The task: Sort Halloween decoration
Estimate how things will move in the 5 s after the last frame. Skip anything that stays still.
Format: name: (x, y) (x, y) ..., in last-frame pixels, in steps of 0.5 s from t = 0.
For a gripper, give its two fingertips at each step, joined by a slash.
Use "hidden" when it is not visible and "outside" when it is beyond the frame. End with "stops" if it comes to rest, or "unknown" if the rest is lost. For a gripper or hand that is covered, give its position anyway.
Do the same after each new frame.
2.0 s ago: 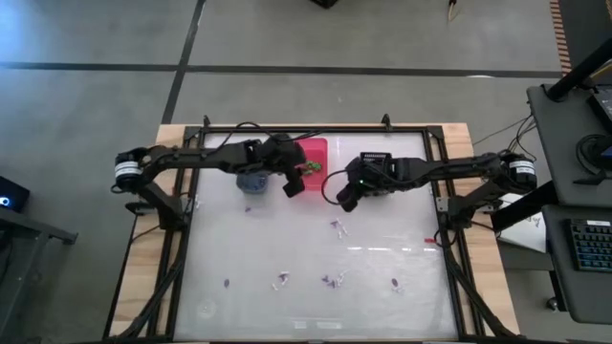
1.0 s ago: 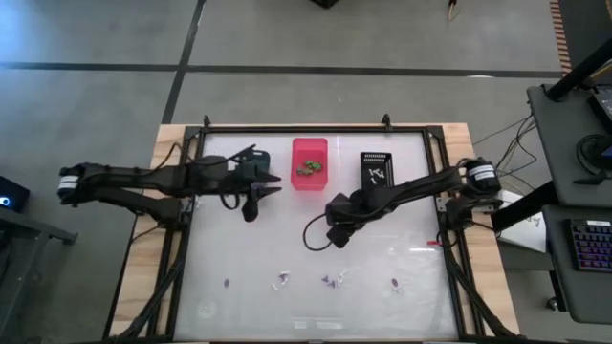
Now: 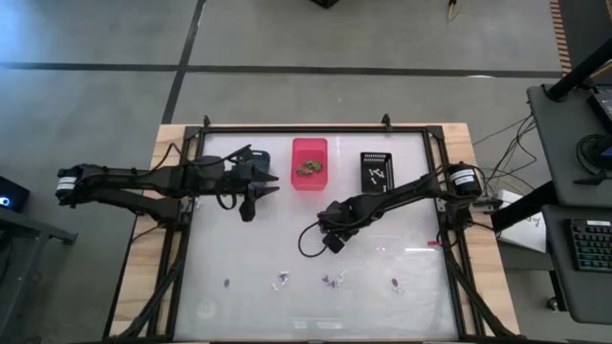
robot's left gripper: (278, 180)/(279, 187) (278, 180)/(279, 187) (278, 181)/(279, 188) (278, 182)/(279, 189) (278, 189)/(279, 196) (277, 207)/(277, 214) (281, 240)/(279, 248) (278, 266)/(276, 273) (281, 274)/(279, 280) stops
robot's right gripper: (342, 232)/(344, 230) (343, 229)/(343, 228) (344, 199)/(344, 199) (369, 170)/(369, 170) (372, 170)/(376, 167) (366, 170)/(372, 165) (352, 184)/(358, 178) (349, 193)/(354, 186) (347, 194)/(353, 188) stops

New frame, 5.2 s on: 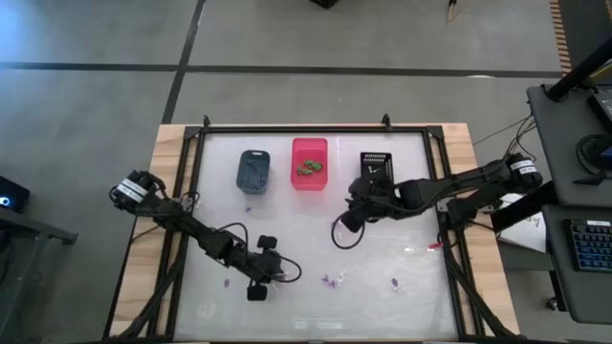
small purple decoration: (282, 277) (282, 277) (283, 275) hidden hidden hidden hidden hidden (256, 179) stops
robot's left gripper: (282, 275)/(281, 278) (281, 277)/(281, 277) (283, 274)/(283, 274) (282, 254)/(282, 254) (260, 190)/(260, 190) (248, 170)/(248, 170) (246, 170)/(248, 173) (262, 182)/(264, 186) (268, 207)/(269, 212) (252, 211)/(254, 216) (247, 207)/(250, 216)
robot's right gripper: (347, 199)/(352, 193) (347, 200)/(352, 193) (346, 200)/(351, 193) (344, 204)/(349, 197) (344, 205)/(349, 198) (341, 198)/(346, 191) (338, 197)/(343, 190) (328, 212)/(332, 205) (331, 231)/(334, 224) stops

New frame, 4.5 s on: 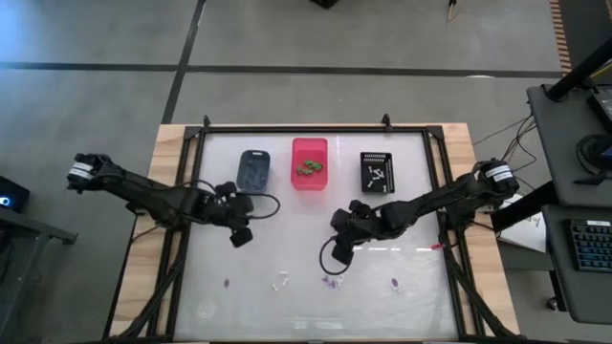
robot's left gripper: (252, 211)/(254, 216) (247, 207)/(250, 216) (246, 206)/(249, 214) (246, 210)/(247, 212) (251, 215)/(251, 215) (252, 181)/(252, 181) (253, 165)/(253, 165) (252, 161)/(255, 166) (269, 175)/(271, 180) (275, 182)/(277, 188) (275, 182)/(277, 188)

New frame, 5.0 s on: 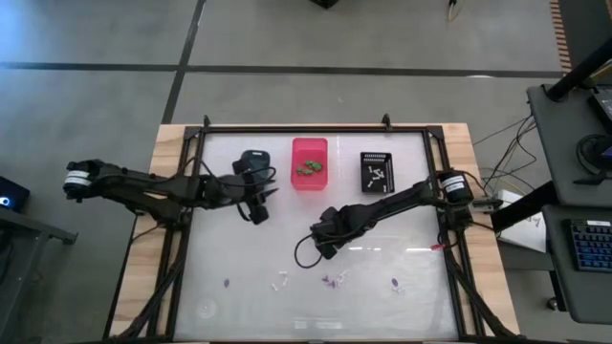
robot's left gripper: (275, 182)/(277, 188) (283, 196)/(284, 202) (284, 202)/(285, 209) (280, 226)/(280, 233) (276, 233)/(276, 240) (280, 237)/(280, 243) (283, 237)/(283, 244) (280, 228)/(281, 235) stops
robot's right gripper: (337, 237)/(341, 234) (340, 237)/(341, 237) (313, 234)/(313, 234) (372, 168)/(372, 168) (382, 153)/(383, 153) (376, 155)/(379, 152) (358, 181)/(362, 177) (338, 224)/(338, 218) (335, 229)/(334, 224) (334, 224)/(334, 220) (332, 224)/(332, 224)

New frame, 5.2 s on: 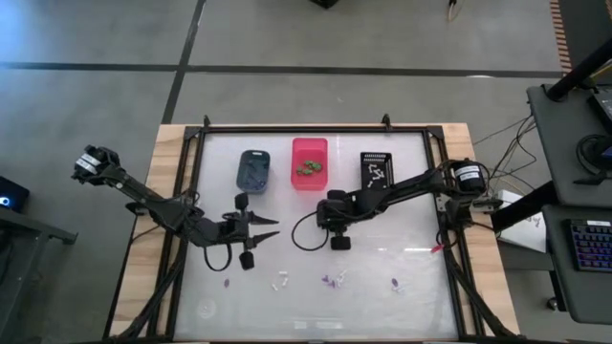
small purple decoration: hidden (280, 205) (261, 181) (250, 168) stops
robot's left gripper: (278, 224)/(279, 231) (263, 209)/(264, 216) (250, 197)/(251, 205) (246, 194)/(246, 203) (247, 196)/(247, 204) (252, 205)/(252, 213) (260, 213)/(261, 220) stops
robot's right gripper: (327, 225)/(327, 225) (280, 205)/(280, 205) (267, 170)/(267, 170) (252, 166)/(252, 166) (252, 169)/(253, 166) (272, 187)/(274, 181) (323, 220)/(324, 215) (339, 223)/(342, 218) (338, 222)/(341, 217) (338, 223)/(338, 223) (337, 207)/(337, 207)

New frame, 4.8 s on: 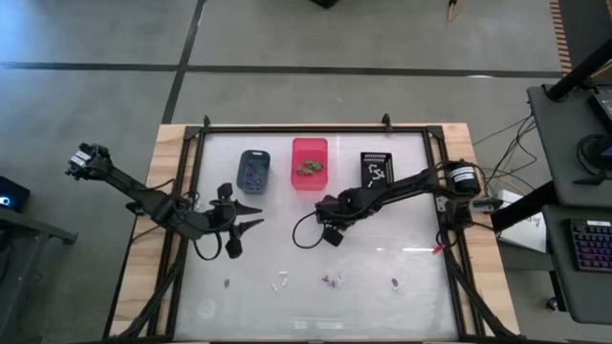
robot's left gripper: (262, 212)/(263, 219) (265, 214)/(266, 221) (268, 214)/(269, 221) (267, 225)/(268, 232) (232, 265)/(235, 270) (228, 277)/(233, 283) (222, 278)/(229, 286) (223, 279)/(228, 285) (225, 282)/(225, 282) (247, 238)/(247, 238) (245, 163)/(245, 163)
robot's right gripper: (337, 220)/(337, 220) (357, 179)/(357, 179) (374, 163)/(375, 163) (366, 166)/(369, 165) (357, 172)/(360, 171) (357, 173)/(359, 172) (355, 176)/(358, 175) (353, 179)/(356, 177) stops

